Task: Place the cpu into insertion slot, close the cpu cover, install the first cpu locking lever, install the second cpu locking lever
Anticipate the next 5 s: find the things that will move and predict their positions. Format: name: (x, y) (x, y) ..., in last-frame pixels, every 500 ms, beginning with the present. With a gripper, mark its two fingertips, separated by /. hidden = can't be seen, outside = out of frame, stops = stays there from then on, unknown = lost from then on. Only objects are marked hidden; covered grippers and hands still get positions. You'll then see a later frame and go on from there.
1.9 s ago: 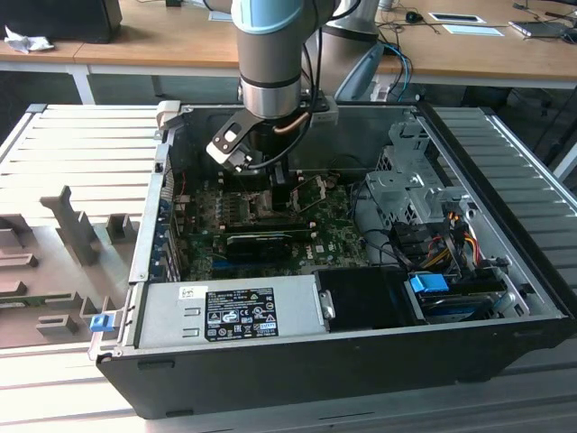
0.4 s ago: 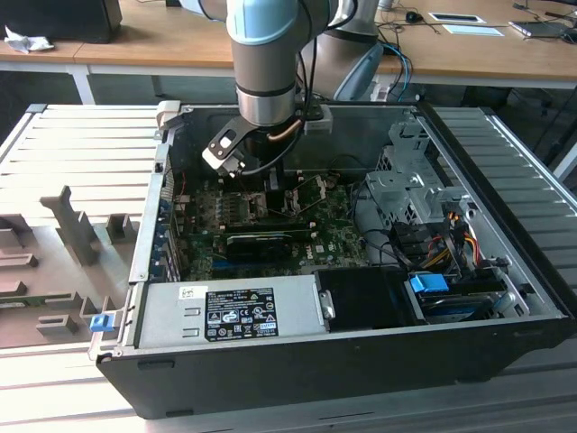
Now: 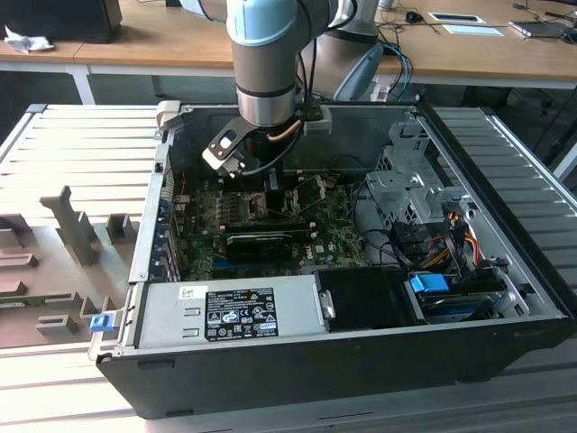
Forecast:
gripper: (282, 222)/(280, 204) (282, 223)/(280, 205) (282, 223)/(280, 205) (282, 224)/(279, 203) (282, 223)/(279, 201) (282, 223)/(279, 201) (282, 220)/(279, 198) (282, 218)/(279, 197) (281, 207)/(281, 206) stops

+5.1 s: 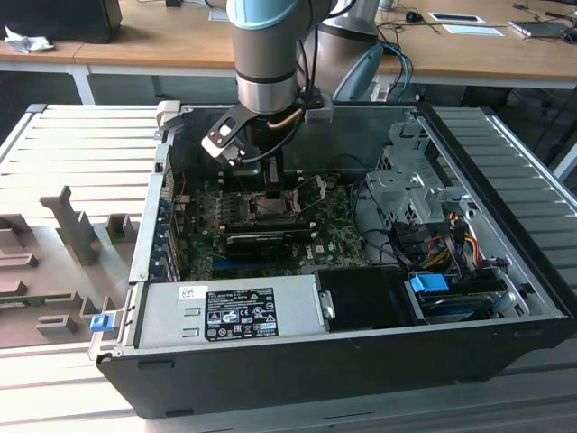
gripper: (281, 205)/(281, 205) (284, 205)/(284, 204) (286, 204)/(286, 203) (286, 201)/(286, 201) (286, 200)/(286, 200) (286, 200)/(286, 199) (286, 199)/(286, 198) (286, 198)/(286, 198) (286, 195)/(286, 195) (287, 194)/(286, 194) (287, 191)/(287, 190)

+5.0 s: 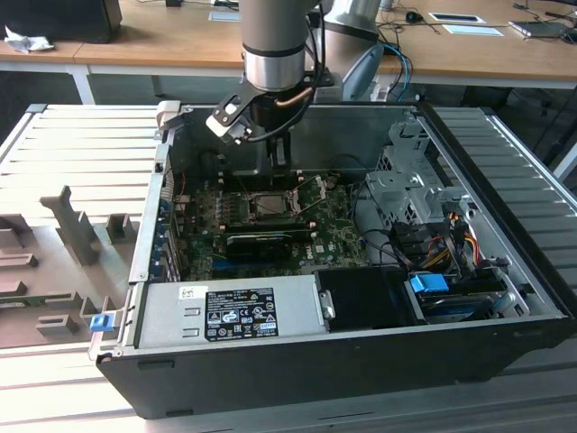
gripper: (287, 191)/(287, 190) (290, 189)/(290, 189) (291, 188)/(291, 188) (292, 185)/(292, 184) (295, 184)/(295, 184) (297, 184)/(297, 183) (301, 183)/(301, 183) (305, 183)/(305, 183) (307, 183)/(307, 183) (310, 183)/(310, 183) (313, 183)/(313, 183)

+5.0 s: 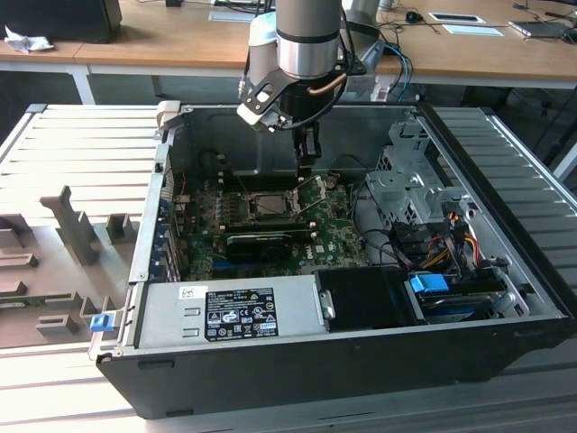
gripper: (313, 183)/(313, 183) (318, 183)/(318, 183) (324, 183)/(324, 183) (330, 183)/(330, 182) (335, 185)/(335, 185) (342, 187)/(342, 187) (344, 192)/(343, 191) (343, 195)/(343, 195) (343, 195)/(343, 195) (339, 195)/(339, 195) (335, 195)/(335, 195)

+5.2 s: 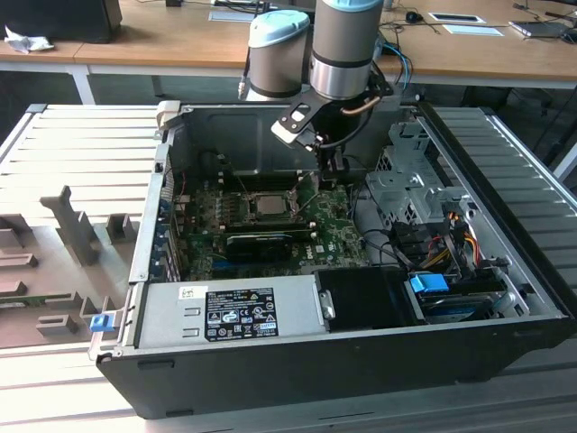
metal CPU socket cover: (305, 192) (300, 191) (294, 192) (286, 197) (279, 201) (272, 205) stops
gripper: (334, 195)/(334, 195) (326, 195)/(325, 195) (316, 195)/(316, 195) (310, 196)/(310, 195) (301, 196)/(301, 196) (294, 198)/(294, 198) stops

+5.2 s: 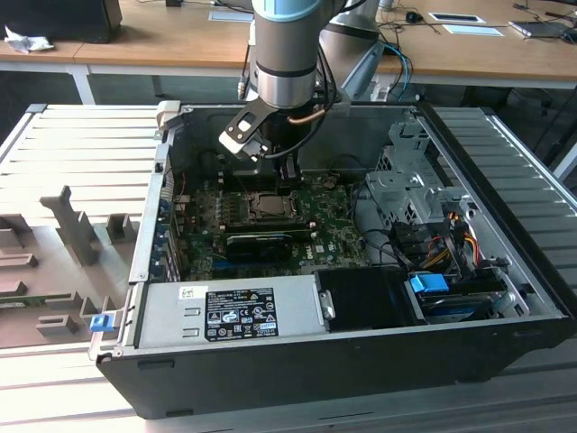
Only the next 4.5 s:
gripper: (291, 201)/(291, 201) (287, 202)/(287, 202) (285, 203)/(285, 203) (283, 204)/(283, 204) (282, 204)/(282, 204) (282, 204)/(282, 204) (282, 202)/(282, 202) (282, 200)/(282, 200) (282, 196)/(282, 196) (283, 188)/(282, 187)

